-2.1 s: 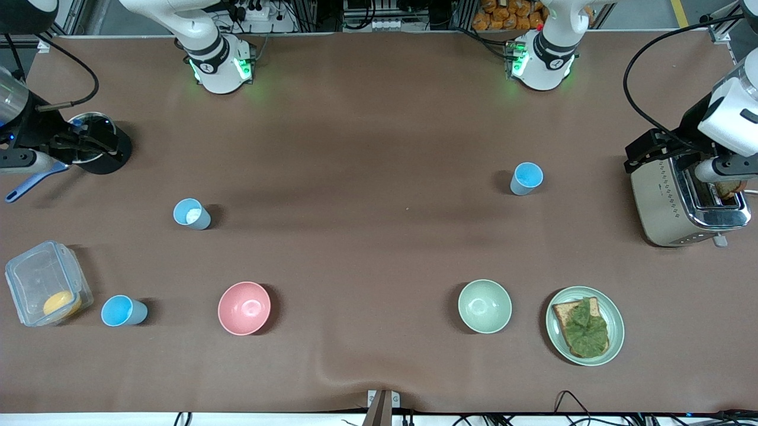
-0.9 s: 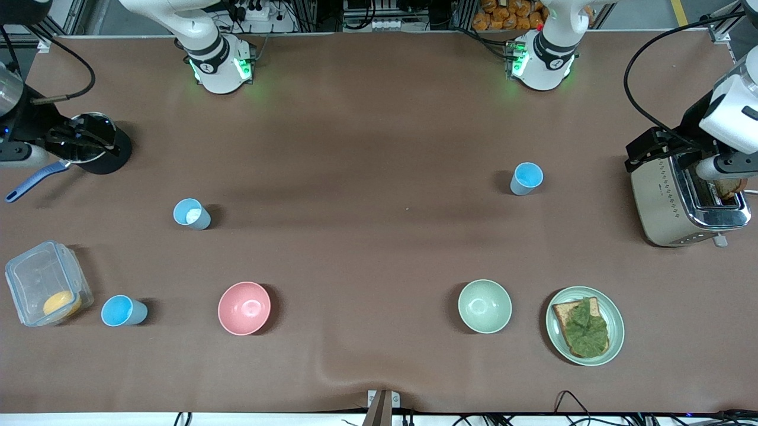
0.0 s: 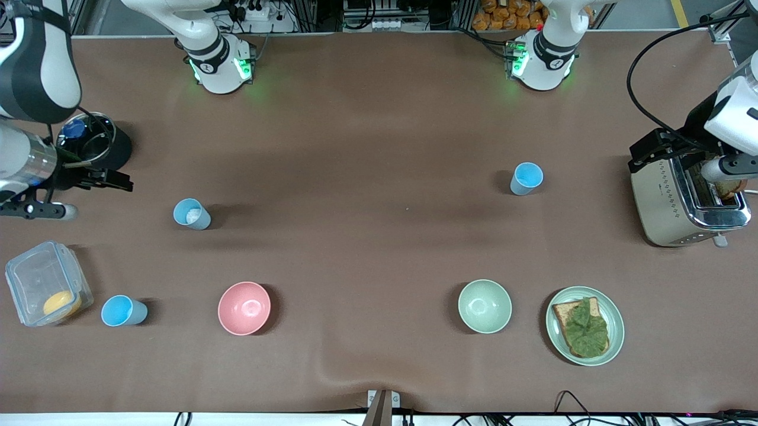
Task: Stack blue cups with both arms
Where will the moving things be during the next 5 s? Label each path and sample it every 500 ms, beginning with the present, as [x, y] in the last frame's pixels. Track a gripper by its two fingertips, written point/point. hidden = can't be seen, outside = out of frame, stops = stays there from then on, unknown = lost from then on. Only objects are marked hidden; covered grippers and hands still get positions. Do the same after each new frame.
pale blue cup: [192, 214] [192, 214] [192, 214] [192, 214] [193, 212] [207, 216] [227, 217] [253, 217] [314, 205] [366, 196] [379, 195]
robot's right gripper: [91, 185]/[130, 187] [123, 205]/[158, 205] [142, 214]/[175, 212] [154, 213]/[183, 211] [173, 212]/[178, 212] [189, 217]/[190, 217] [201, 220]/[202, 220] [237, 217]/[238, 217] [305, 198]/[306, 198] [353, 193]/[355, 194] [369, 191]/[370, 191]

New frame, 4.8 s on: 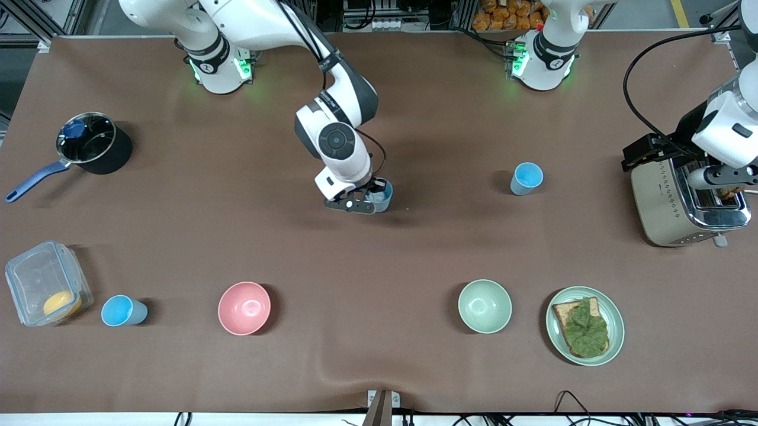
robot's left gripper: [626, 168]/[673, 164] [626, 168]/[673, 164] [626, 167]/[673, 164] [624, 167]/[671, 163] [623, 166]/[671, 163] [598, 164]/[644, 162] [556, 171]/[598, 169] [520, 174]/[558, 175] [498, 171]/[533, 172] stops
robot's right gripper: [365, 192]/[366, 192] [369, 191]/[370, 191] [361, 193]/[374, 195] [351, 194]/[381, 200] [338, 191]/[372, 198] [302, 197]/[338, 205] [243, 201]/[282, 208] [182, 211]/[223, 214] [131, 217]/[176, 214] [95, 215]/[142, 209] [80, 202]/[126, 197]

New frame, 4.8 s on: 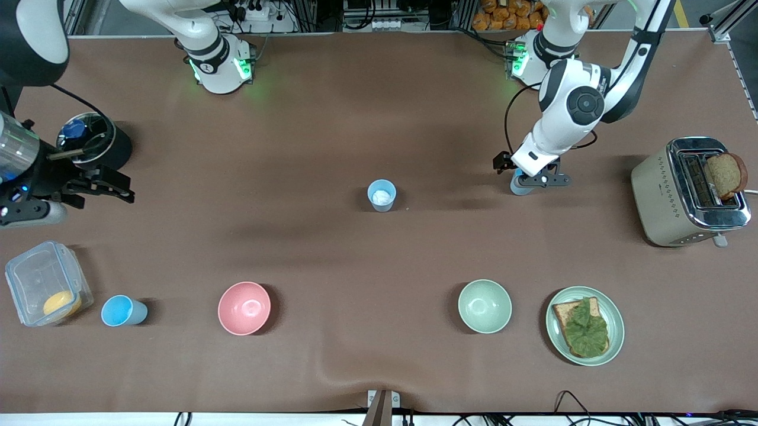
bright blue cup: [526, 179] [526, 179] [526, 179] [523, 184] [494, 187] [446, 190] [398, 192] [383, 190] stops
robot's left gripper: [499, 171]/[531, 171] [497, 174]/[523, 174] [512, 177]/[520, 177] [518, 179]/[518, 179] [484, 181]/[485, 181] [429, 181]/[431, 182] [389, 186]/[390, 186] [373, 183]/[374, 183] [370, 180]/[371, 180] [369, 180]/[373, 180] [365, 190]/[387, 189]
robot's right gripper: [86, 204]/[132, 199] [81, 197]/[125, 193] [77, 191]/[121, 186] [79, 190]/[123, 186] [66, 186]/[112, 182] [53, 179]/[100, 175] [49, 174]/[95, 170] [47, 173]/[93, 170] [50, 171]/[96, 167] [47, 169]/[92, 166] [40, 166]/[87, 163]

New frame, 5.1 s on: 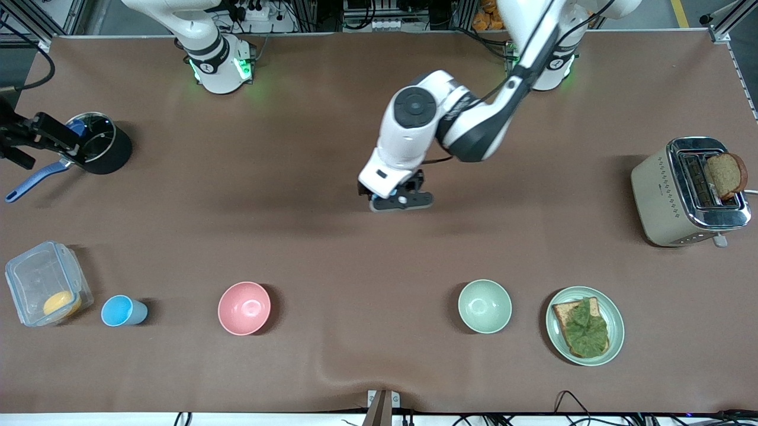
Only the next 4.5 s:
robot's left gripper: [370, 196]/[399, 193] [439, 194]/[478, 190] [528, 164]/[571, 162] [593, 138]/[639, 136] [617, 128]/[663, 126] stops
robot's right gripper: [35, 165]/[84, 162] [27, 166]/[75, 164] [16, 166]/[65, 165] [13, 167]/[62, 165] [30, 178]/[77, 177] [63, 183]/[109, 179] [78, 180]/[124, 176] [69, 177]/[115, 173] [31, 159]/[79, 157] [31, 156]/[79, 153]

